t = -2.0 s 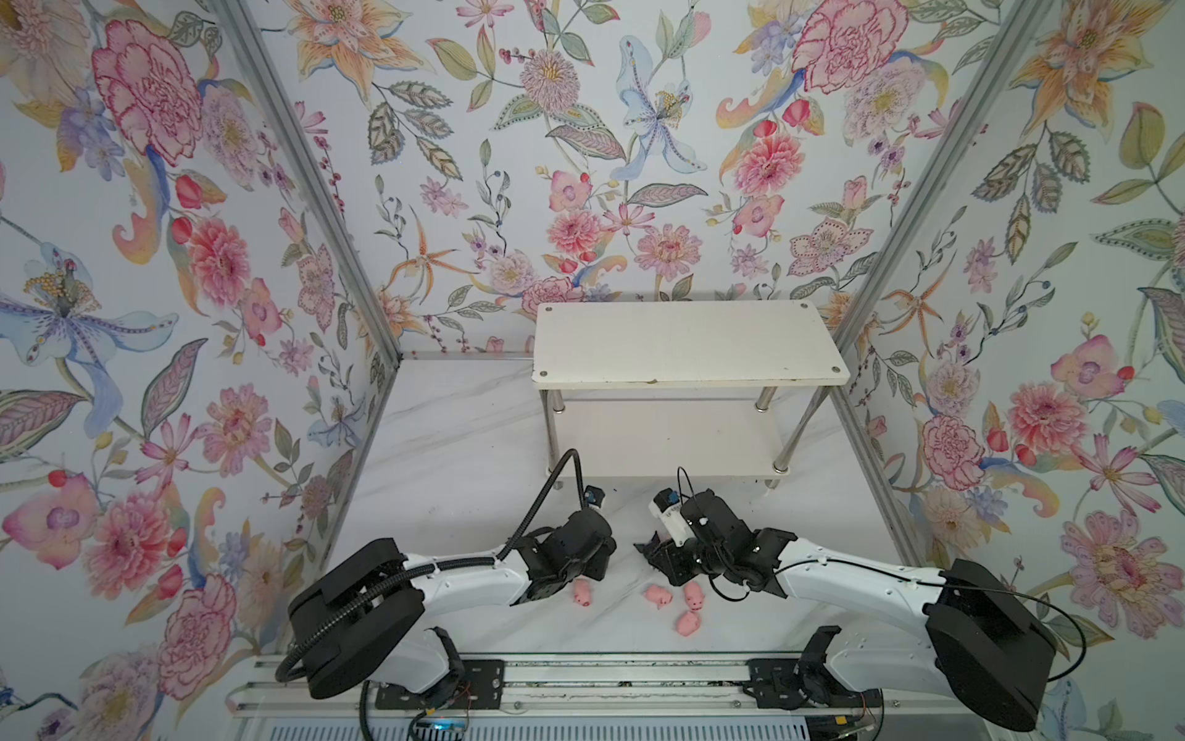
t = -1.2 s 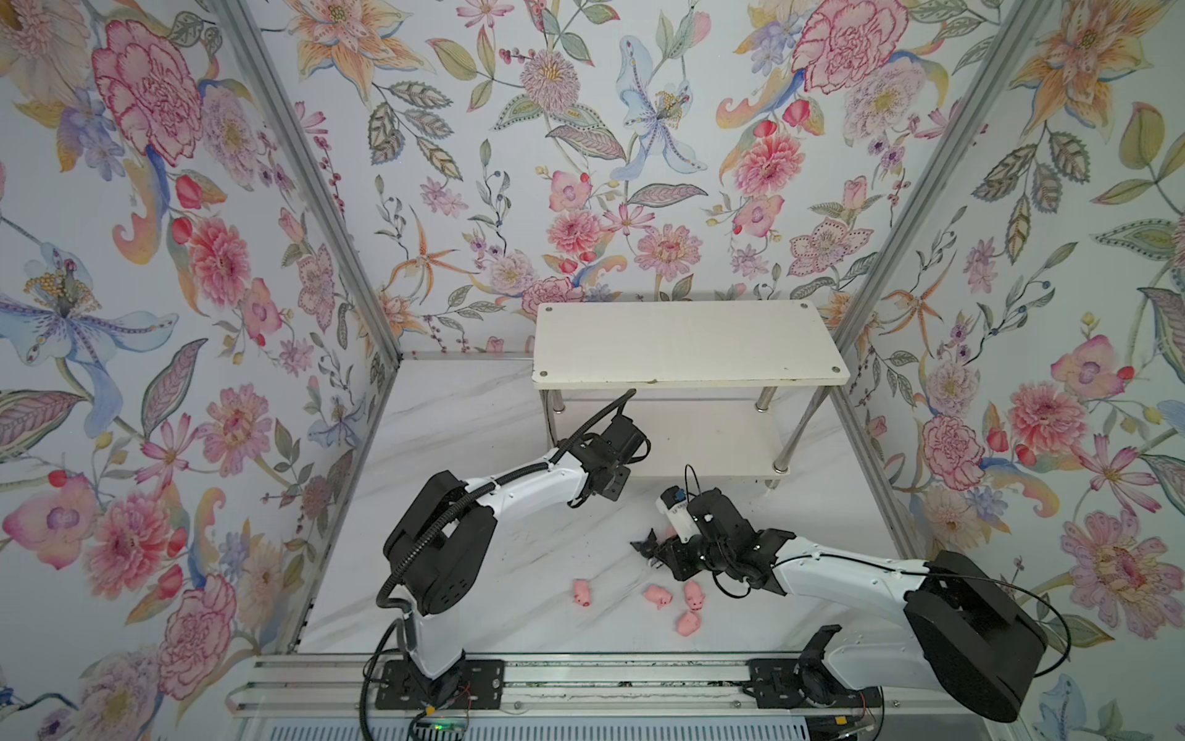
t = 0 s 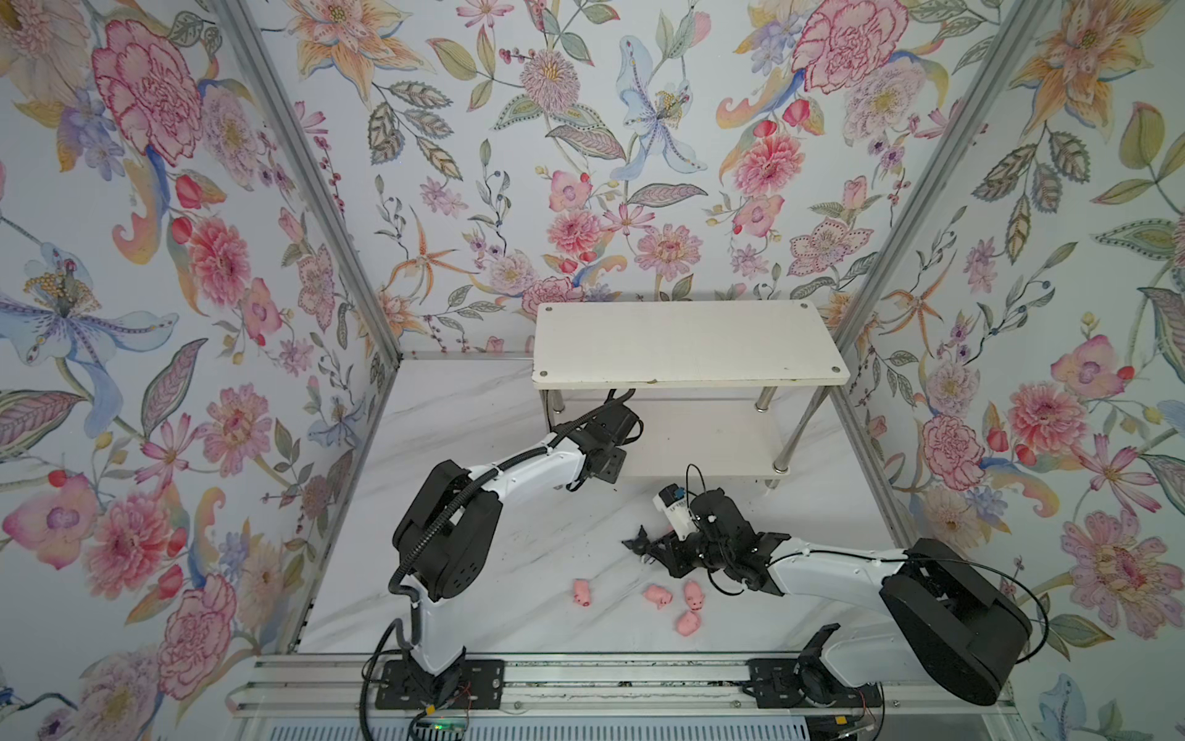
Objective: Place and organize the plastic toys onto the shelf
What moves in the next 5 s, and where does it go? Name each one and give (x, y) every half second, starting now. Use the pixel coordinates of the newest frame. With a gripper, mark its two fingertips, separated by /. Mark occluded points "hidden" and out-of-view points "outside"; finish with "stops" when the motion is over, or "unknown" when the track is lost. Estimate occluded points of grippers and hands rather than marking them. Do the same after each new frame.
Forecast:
black-eared figurine: (639, 543) (637, 543) (639, 550) (619, 581) (621, 580) (631, 569) (630, 565) (627, 565) stops
left gripper: (589, 458)/(605, 465) (583, 459)/(613, 471) (565, 495)/(596, 504) (554, 527)/(585, 530) (556, 541)/(586, 543) (603, 552)/(627, 564) (615, 552)/(635, 566) (612, 555)/(631, 566) stops
right gripper: (641, 552)/(650, 537) (639, 552)/(648, 537) (639, 559)/(650, 545) (610, 584)/(625, 574) (610, 582)/(626, 572) (633, 578)/(642, 566) (634, 575)/(642, 562) (629, 573)/(636, 560) stops

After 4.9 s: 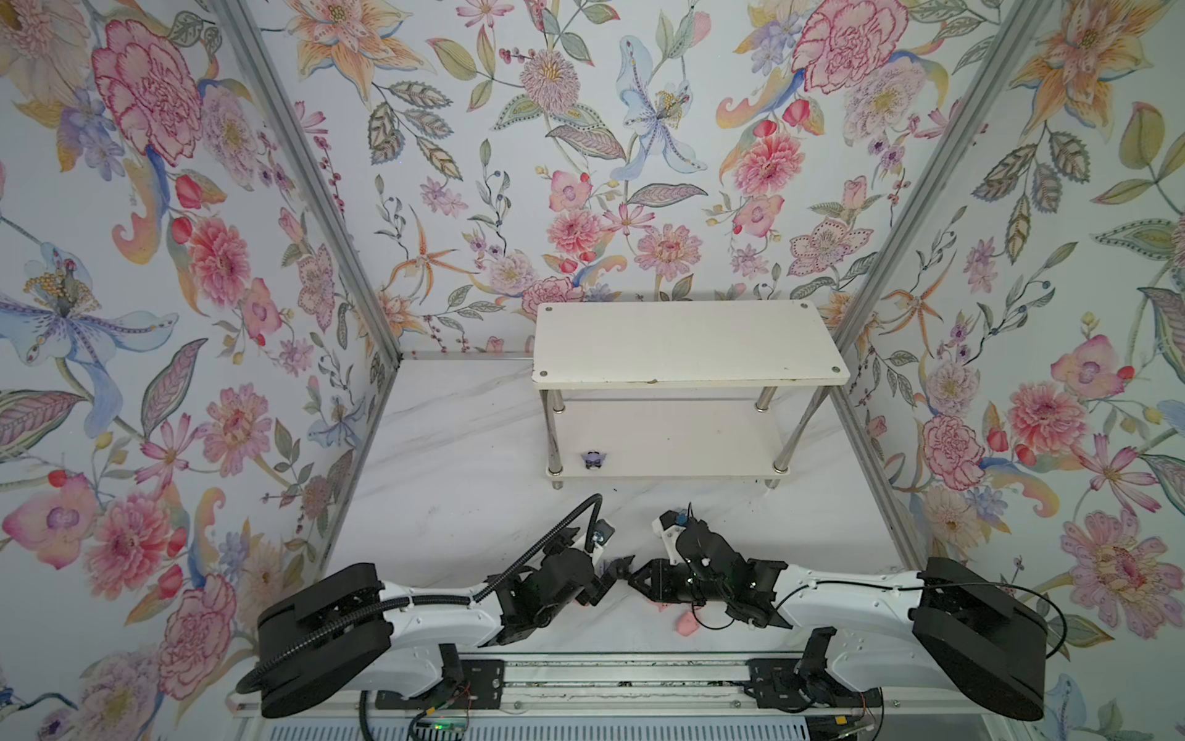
black-eared figurine: (620, 569) (620, 569) (631, 546) (652, 563) (652, 587) (650, 587) (650, 587) (652, 586) (652, 580) (647, 574) (642, 571)
left gripper: (609, 559)/(624, 571) (605, 556)/(620, 571) (611, 546)/(624, 574) (611, 548)/(628, 597) (637, 552)/(648, 598) (644, 565)/(654, 591) (648, 565)/(656, 591) (649, 564)/(657, 590) (646, 569)/(654, 585) stops
right gripper: (624, 578)/(631, 565) (624, 580)/(631, 565) (631, 559)/(639, 546) (655, 574)/(661, 559) (659, 597)/(663, 582) (657, 597)/(661, 582) (658, 597)/(661, 581) (658, 595)/(663, 577) (652, 589)/(661, 565) (655, 574)/(656, 557) (647, 571)/(643, 557)

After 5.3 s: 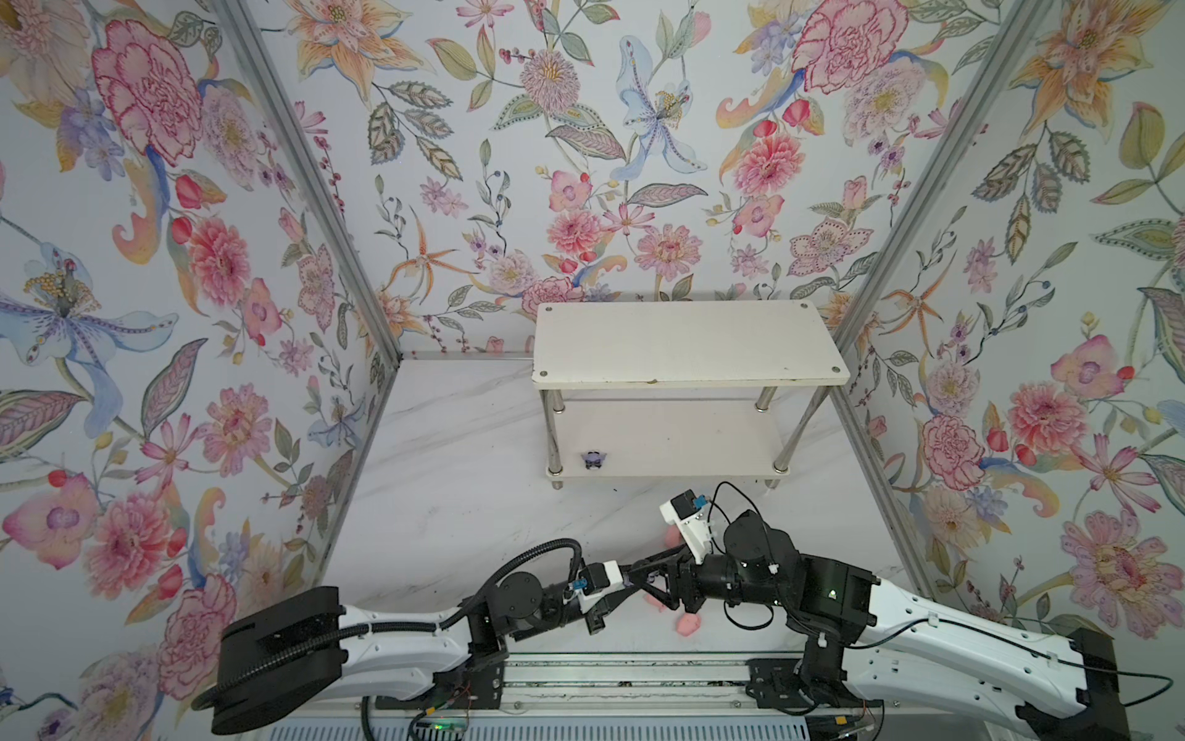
black-eared figurine: (639, 572) (647, 561) (668, 511) (658, 471) (652, 452) stops
left gripper: (637, 565)/(644, 584) (630, 546)/(648, 586) (583, 518)/(622, 565) (534, 507)/(582, 531) (518, 502)/(567, 517) stops
right gripper: (631, 580)/(628, 565) (639, 564)/(641, 551) (661, 516)/(662, 502) (651, 478)/(652, 461) (646, 459)/(646, 443) stops

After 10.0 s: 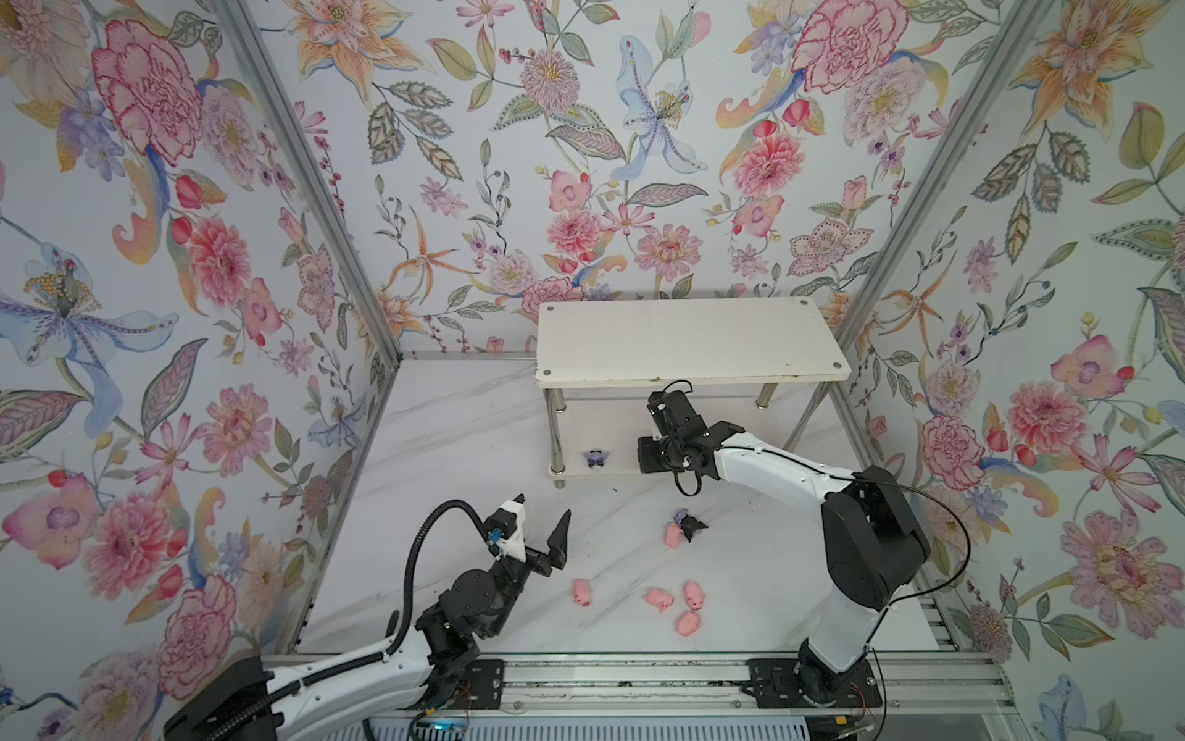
black and purple figurine: (689, 524) (689, 524) (689, 524) (689, 524) (689, 524) (688, 524) (683, 521) (682, 521) (681, 521) (673, 522) (665, 524)
pink toy pig: (672, 535) (672, 535) (672, 535) (672, 535) (672, 535) (672, 535) (672, 535) (670, 534) (668, 534) (657, 532) (646, 530)
left gripper: (520, 495)/(568, 509) (522, 495)/(568, 509) (560, 522)/(603, 541) (598, 550)/(638, 572) (612, 564)/(648, 586) (559, 542)/(588, 554) (509, 529)/(534, 530) (519, 528)/(550, 531) (530, 526)/(565, 532) (538, 532)/(572, 537) (546, 537)/(580, 543)
right gripper: (641, 469)/(641, 439) (637, 471)/(635, 441) (662, 498)/(664, 471) (687, 525)/(693, 501) (702, 543)/(711, 521) (690, 537)/(698, 516) (681, 530)/(688, 513) (679, 530)/(685, 513) (678, 530)/(681, 513) (668, 530)/(676, 515) (659, 530)/(670, 517)

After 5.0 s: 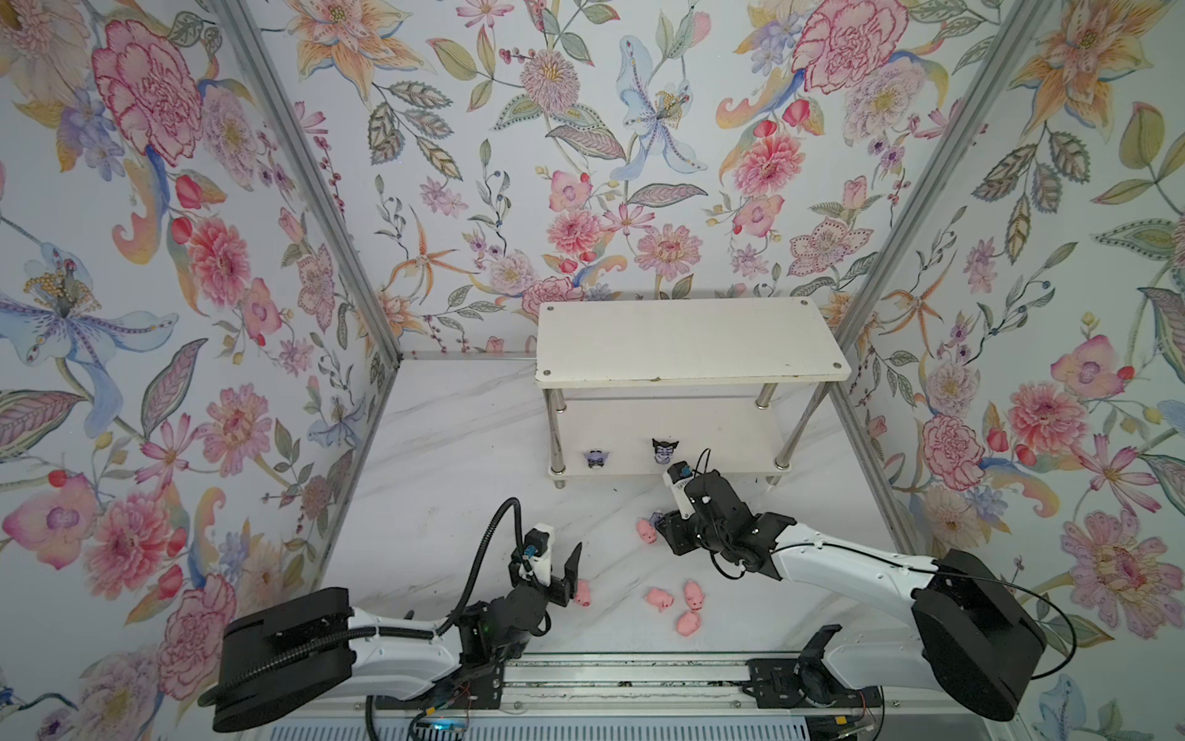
black and purple figurine: (665, 524) hidden hidden hidden (597, 573) (598, 576) (599, 573) (600, 567) stops
left gripper: (546, 537)/(580, 543) (531, 524)/(565, 528) (522, 517)/(556, 520) (530, 525)/(564, 530) (545, 539)/(574, 543) (546, 537)/(575, 541) (548, 536)/(579, 540) (562, 544)/(591, 545) (574, 550)/(596, 546) (581, 558)/(598, 560) (587, 565)/(600, 571)
right gripper: (659, 530)/(670, 517) (618, 561)/(631, 549) (588, 584)/(603, 573) (594, 587)/(608, 576) (596, 582)/(608, 568) (600, 588)/(610, 573) (599, 587)/(609, 572) (601, 576)/(611, 560) (604, 565)/(617, 546) (612, 564)/(628, 546) (618, 563)/(637, 546)

